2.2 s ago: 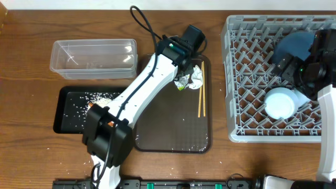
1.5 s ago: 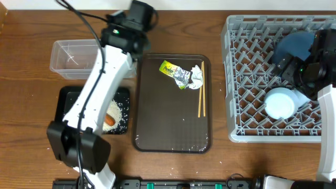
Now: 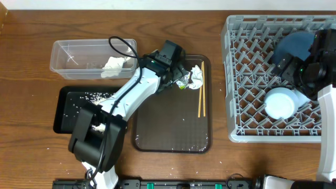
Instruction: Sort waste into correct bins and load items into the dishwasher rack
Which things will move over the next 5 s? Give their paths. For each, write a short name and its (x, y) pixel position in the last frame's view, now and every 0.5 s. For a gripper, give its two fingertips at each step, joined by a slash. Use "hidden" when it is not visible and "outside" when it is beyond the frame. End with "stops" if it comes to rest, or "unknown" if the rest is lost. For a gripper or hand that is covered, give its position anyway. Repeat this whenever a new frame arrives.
yellow-green foil wrapper: (175, 74) (175, 75) (175, 77) (137, 56) (95, 45) hidden (102, 59) stops
robot's left gripper: (161, 84)/(179, 71) (171, 89)/(180, 81) (176, 85)/(176, 84) (139, 52)/(140, 52) (91, 66)/(102, 49) (129, 66)/(143, 52) (177, 84)/(196, 80) (181, 81)/(201, 83) (188, 78)/(200, 80) (195, 80)/(196, 81) (171, 51)/(171, 51)

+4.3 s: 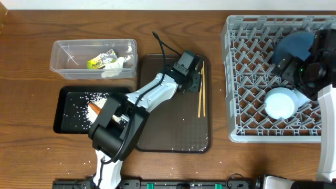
crumpled white napkin: (115, 66) (115, 66) (115, 66) hidden (105, 65) stops
robot's left gripper: (188, 81)/(199, 83) (190, 73)/(191, 73) (128, 38)/(128, 38) (89, 54)/(109, 43) (68, 72)/(94, 55) (32, 126)/(44, 97) stops
robot's right gripper: (277, 69)/(303, 86) (277, 69)/(303, 86) (277, 69)/(303, 86) (277, 69)/(303, 86) (277, 69)/(303, 86) (277, 69)/(303, 86) (266, 67)/(286, 87) (202, 77)/(225, 89) (183, 93)/(209, 96) (178, 79)/(203, 80) (175, 77)/(200, 77)

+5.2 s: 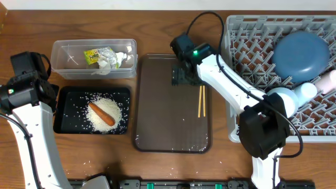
wooden chopstick: (201, 89) (200, 89) (200, 89) (192, 88) (208, 72) (234, 45) (242, 51) (237, 66) stops
robot's right gripper: (179, 81)/(204, 82) (180, 88)/(201, 89) (181, 93)/(200, 95) (191, 94)/(192, 94) (197, 88)/(197, 88) (234, 52)/(234, 52) (241, 58)/(244, 58) (227, 65)/(253, 66) (189, 66)/(215, 63) (180, 86)/(203, 84) (184, 89)/(199, 88)

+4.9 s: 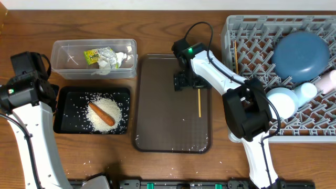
wooden chopstick: (199, 89) (194, 93) (235, 41) (240, 51) (238, 55) (235, 57) stops
robot's right gripper: (181, 89)/(203, 87) (194, 90)/(194, 90) (239, 35)/(239, 35) (242, 47)/(242, 47) (229, 59)/(254, 60) (235, 74)/(266, 78) (240, 113)/(271, 121) (240, 113)/(270, 122) (241, 114)/(271, 123) (259, 117)/(289, 129) (248, 109)/(273, 113)

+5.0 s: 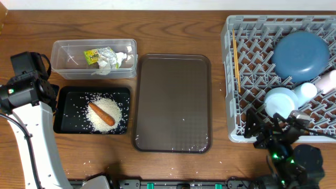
robot's left gripper: (31, 128)/(42, 98) (31, 128)/(42, 98) (31, 128)/(42, 98) (31, 128)/(42, 98) (31, 128)/(42, 98) (31, 128)/(42, 98) (29, 132)/(39, 100) (50, 155)/(62, 125) (76, 132)/(89, 109) (88, 112)/(111, 102) (90, 111)/(115, 106)
robot's right gripper: (248, 109)/(273, 113) (245, 103)/(268, 104) (245, 106)/(267, 108) (246, 106)/(272, 108) stops

